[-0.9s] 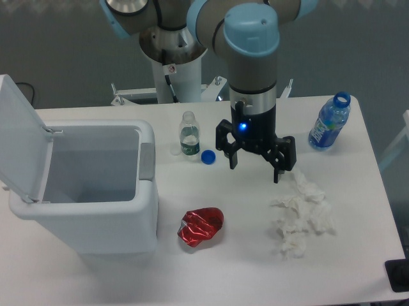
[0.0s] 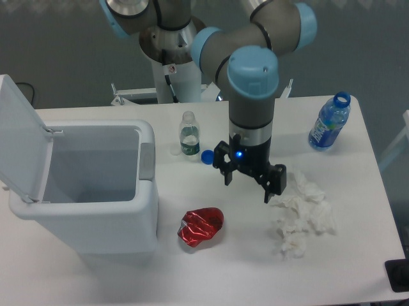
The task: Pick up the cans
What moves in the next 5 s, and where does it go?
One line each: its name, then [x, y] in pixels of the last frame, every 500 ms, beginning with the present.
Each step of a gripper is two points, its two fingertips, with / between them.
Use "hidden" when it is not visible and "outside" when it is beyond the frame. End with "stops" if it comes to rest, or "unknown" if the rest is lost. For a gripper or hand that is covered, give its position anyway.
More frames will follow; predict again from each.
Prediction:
gripper: [266, 197]/[232, 181] [255, 209]/[223, 191] [242, 208]/[217, 186] [238, 208]/[214, 186] [235, 213]/[211, 191] [234, 217]/[210, 195] [235, 225]/[211, 203] [233, 227]/[209, 204] [229, 227]/[206, 204] stops

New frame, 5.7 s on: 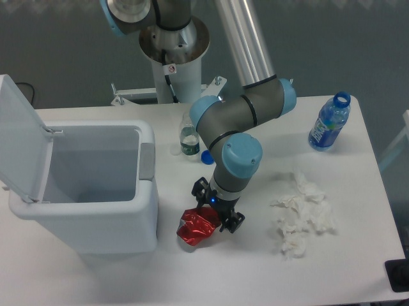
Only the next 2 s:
crushed red can: [199, 225] [200, 226] [212, 228] [240, 227] [258, 218]
gripper: [226, 225]/[206, 204] [224, 224]/[208, 207] [230, 227]/[214, 211] [269, 227]/[250, 211] [288, 216]/[268, 199]

